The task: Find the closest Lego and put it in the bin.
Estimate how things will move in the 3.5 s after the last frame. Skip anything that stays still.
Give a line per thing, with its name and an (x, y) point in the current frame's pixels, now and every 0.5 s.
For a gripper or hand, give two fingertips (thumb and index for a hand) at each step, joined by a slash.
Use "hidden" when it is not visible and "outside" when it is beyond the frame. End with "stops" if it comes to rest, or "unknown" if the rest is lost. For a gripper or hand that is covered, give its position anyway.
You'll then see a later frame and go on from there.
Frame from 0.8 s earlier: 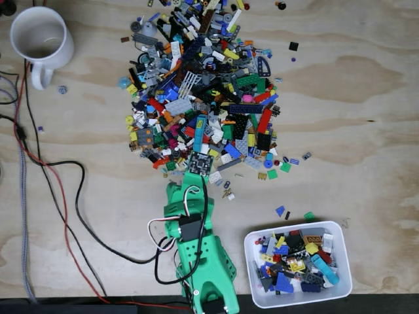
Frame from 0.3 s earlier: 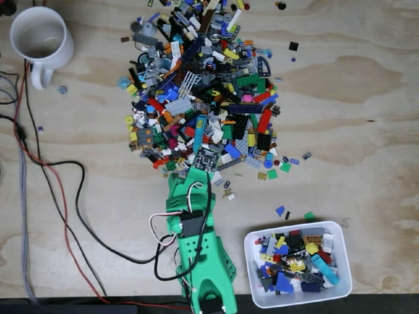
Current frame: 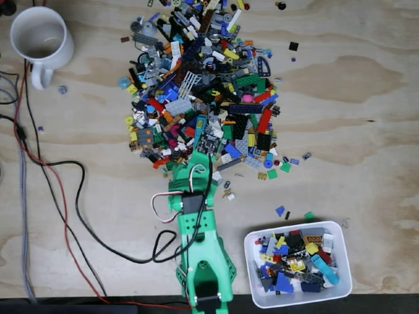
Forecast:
human hand: outside (20, 304)/(43, 295) (18, 303)/(40, 294) (8, 305)/(30, 296) outside outside outside outside
gripper: (198, 169)/(189, 181) (206, 137)/(198, 149) (208, 138)/(204, 146) (202, 140)/(201, 140) (204, 134)/(204, 135) (276, 202)/(275, 202) (285, 259)/(284, 259) (310, 249)/(293, 247)

